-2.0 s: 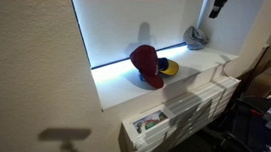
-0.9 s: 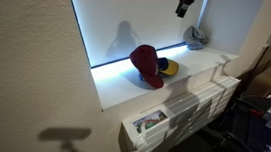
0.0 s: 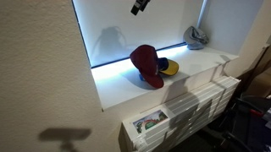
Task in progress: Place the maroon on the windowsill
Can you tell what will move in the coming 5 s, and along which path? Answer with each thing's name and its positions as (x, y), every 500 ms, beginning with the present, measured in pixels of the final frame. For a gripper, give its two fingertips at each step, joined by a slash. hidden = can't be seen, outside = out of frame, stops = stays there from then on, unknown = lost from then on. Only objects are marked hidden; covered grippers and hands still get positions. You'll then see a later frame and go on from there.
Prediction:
gripper: (140, 9)/(135, 13) (154, 18)/(145, 22) (152, 22)/(143, 25) (149, 37)/(140, 40) (155, 31)/(145, 34) (154, 37)/(144, 40) (157, 42)/(147, 45) (158, 43)/(148, 46) (157, 42)/(146, 45) (156, 43)/(146, 46) (158, 52)/(147, 55)

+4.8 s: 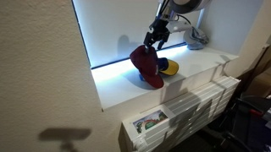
maroon baseball cap: (147, 65) (147, 65) (147, 64) (148, 62) (147, 29) (169, 2) (189, 1) (196, 3) (182, 9) (174, 22) (178, 36)
gripper: (158, 49)/(148, 52) (156, 53)/(148, 56) (154, 55)/(150, 56) (152, 55)/(151, 55) (151, 17)/(151, 17) outside outside outside outside (178, 13)/(177, 13) (182, 29)/(182, 29)

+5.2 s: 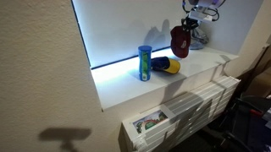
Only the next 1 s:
maroon baseball cap: (180, 41) (178, 49) (176, 56)
gripper: (184, 33)/(184, 33) (187, 37)/(187, 37) (187, 39)/(182, 38)

